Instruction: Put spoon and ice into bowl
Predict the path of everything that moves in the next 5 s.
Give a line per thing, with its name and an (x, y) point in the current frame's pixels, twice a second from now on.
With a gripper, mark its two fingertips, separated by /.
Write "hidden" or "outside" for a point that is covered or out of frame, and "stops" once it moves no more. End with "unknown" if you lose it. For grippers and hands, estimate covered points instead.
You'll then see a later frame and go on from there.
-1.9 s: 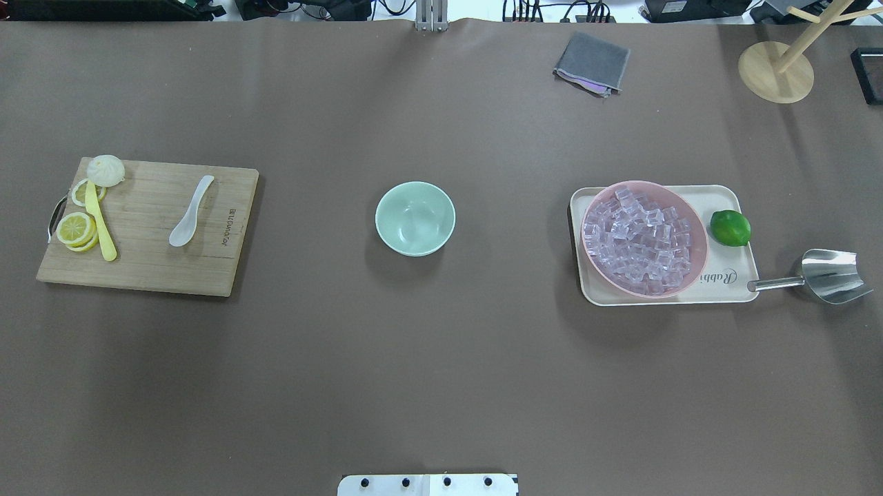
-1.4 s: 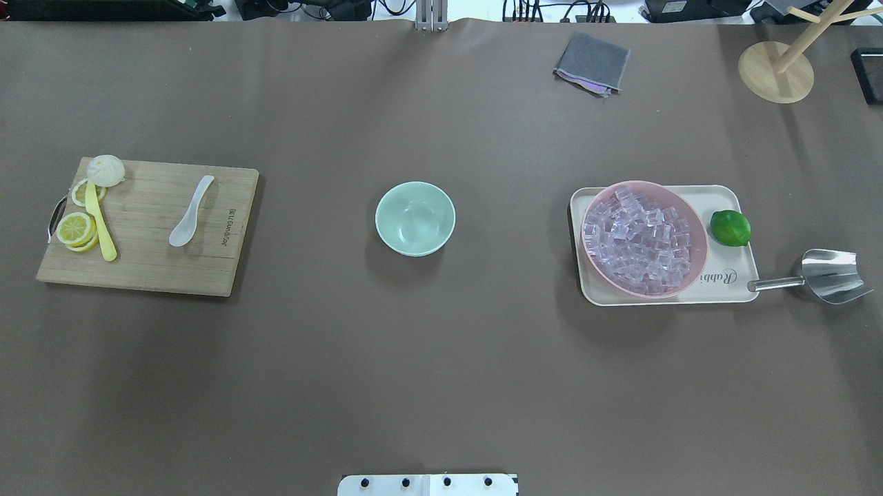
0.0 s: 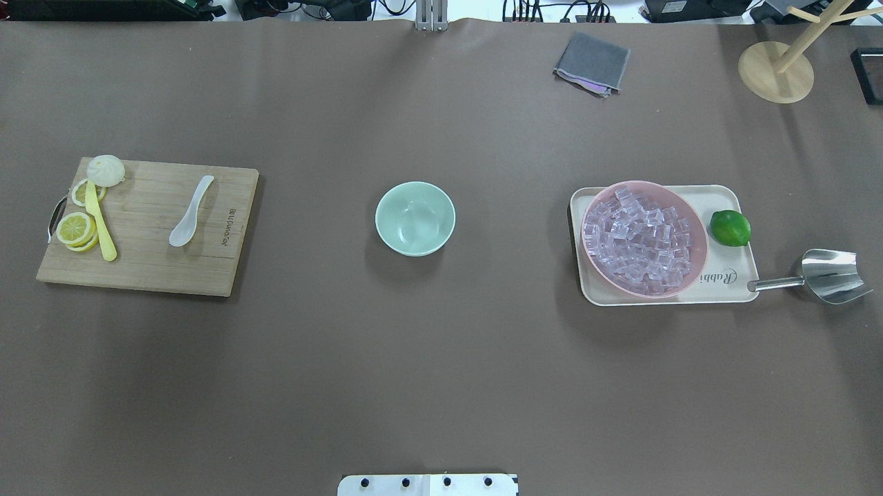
robot's left gripper: outside outside outside outside (6, 130)/(59, 138) (130, 167)/(180, 174) (179, 195)/(224, 203) (187, 203)/(225, 210) (188, 202)/(224, 211) (183, 198)/(217, 208) (182, 200)/(213, 209)
robot's right gripper: outside outside outside outside outside outside outside outside outside (869, 155)/outside (856, 151)/outside

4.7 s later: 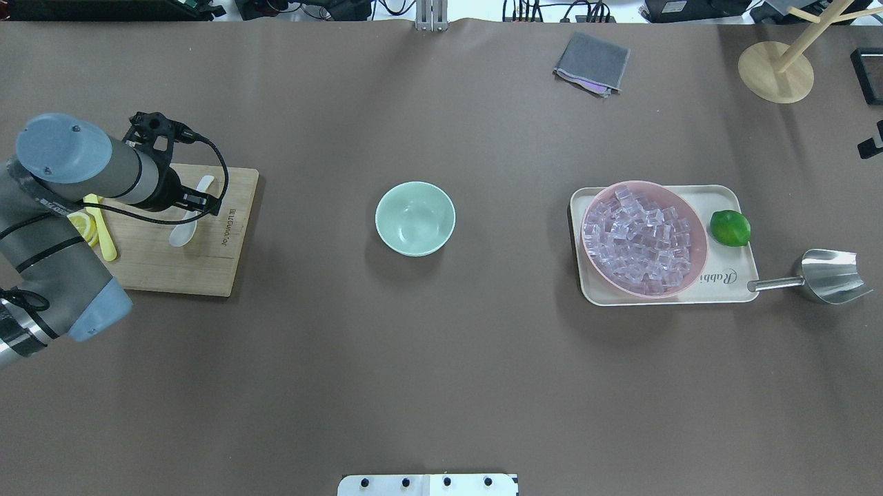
white ceramic spoon: (190, 214) (190, 214) (180, 198) (170, 147) (184, 131) (188, 129) (189, 128) (190, 127) (190, 127) (190, 127) (197, 124)
robot's left gripper: (180, 199)/(215, 209) (190, 202)/(209, 207) (184, 186)/(193, 189) (175, 137)/(184, 138) (191, 121)/(200, 122) (198, 117)/(207, 118) stops
robot's right gripper: (863, 153)/outside (855, 150)/outside (851, 146)/outside (770, 137)/(825, 146) (677, 173)/(732, 176) (625, 203)/(677, 199) (614, 202)/(664, 192) (608, 201)/(656, 189) (609, 201)/(651, 191) (614, 202)/(646, 194) (620, 199)/(634, 196)

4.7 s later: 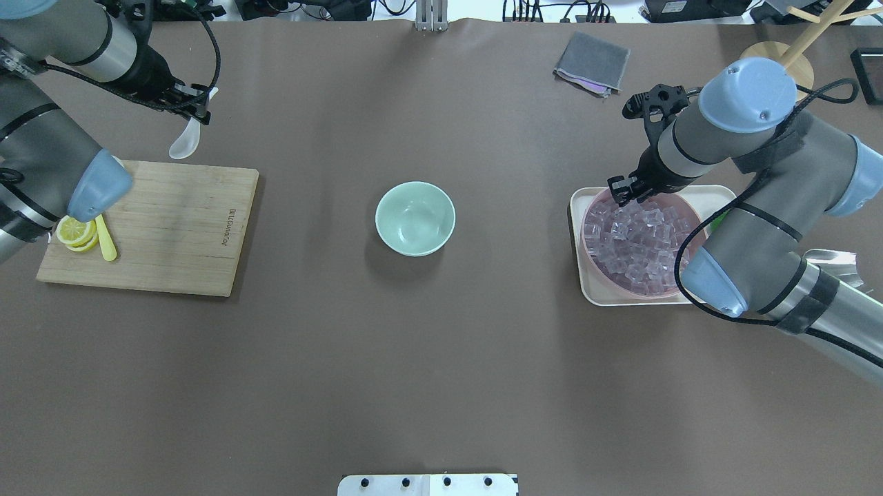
white ceramic spoon: (190, 127) (201, 123) (239, 126) (349, 152) (405, 180) (415, 206) stops
clear ice cube: (624, 198) (629, 189) (630, 177) (622, 168) (607, 158) (557, 158) (483, 166) (434, 200) (414, 225) (416, 233) (417, 234)
robot's left gripper: (197, 118)/(207, 119) (198, 117)/(207, 118) (246, 118)/(255, 118) (355, 144)/(364, 143) (404, 169)/(413, 168) (354, 151)/(394, 149) (191, 71)/(236, 78) (160, 63)/(206, 72) (156, 73)/(200, 82) (134, 74)/(178, 88) (83, 104)/(128, 119)
robot's right gripper: (618, 201)/(640, 196) (619, 196)/(634, 193) (623, 179)/(639, 176) (613, 169)/(630, 167) (596, 160)/(613, 158) (551, 159)/(569, 158) (477, 165)/(493, 166) (428, 207)/(444, 208) (410, 217)/(434, 219) (445, 195)/(500, 202) (635, 202)/(695, 189)

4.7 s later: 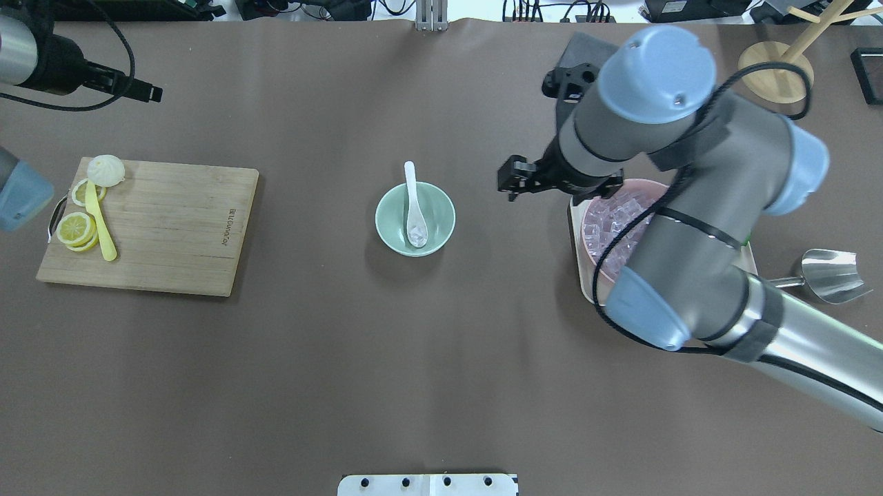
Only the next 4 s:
robot's left gripper: (115, 80)/(159, 96) (59, 115)/(105, 129) outside outside outside outside outside stops
robot's right gripper: (512, 196)/(570, 199) (716, 197)/(774, 178) outside outside outside outside stops

